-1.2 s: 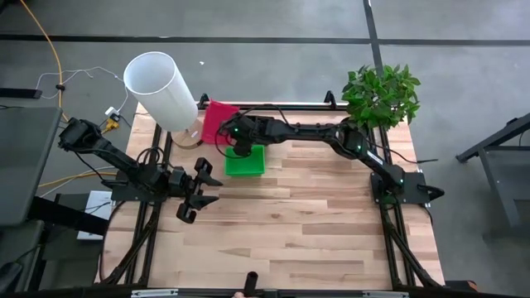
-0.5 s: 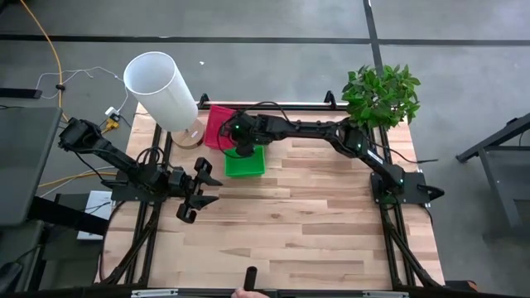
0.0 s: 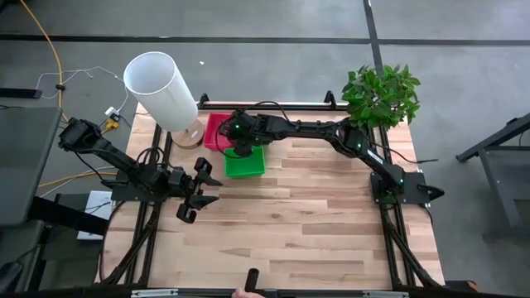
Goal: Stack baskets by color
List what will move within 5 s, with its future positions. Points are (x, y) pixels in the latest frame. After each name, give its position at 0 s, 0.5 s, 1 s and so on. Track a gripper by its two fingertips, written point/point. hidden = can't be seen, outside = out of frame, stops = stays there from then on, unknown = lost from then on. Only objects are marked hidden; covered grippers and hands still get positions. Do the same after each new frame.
robot's left gripper: (222, 185)/(218, 198) (222, 186)/(219, 198) (222, 185)/(219, 198) (223, 182)/(221, 195) (232, 172)/(231, 184) (238, 160)/(238, 160) (232, 164)/(232, 164) (217, 172)/(217, 172) (215, 172)/(215, 172) (210, 168)/(210, 168) (211, 167)/(211, 167)
robot's right gripper: (232, 137)/(227, 135) (239, 130)/(231, 125) (266, 144)/(265, 143) (291, 183)/(291, 183) (296, 185)/(296, 185) (302, 168)/(302, 168) (302, 167)/(302, 167) (302, 168)/(302, 168) (302, 168)/(302, 168) (302, 168)/(302, 168) (321, 160)/(321, 160)

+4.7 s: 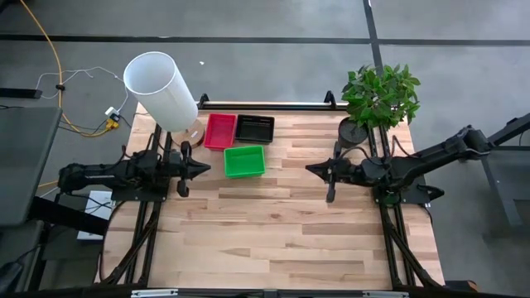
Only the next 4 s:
robot's right gripper: (305, 167)/(305, 167) (330, 157)/(330, 157) (336, 157)/(336, 157) (332, 161)/(332, 161) stops

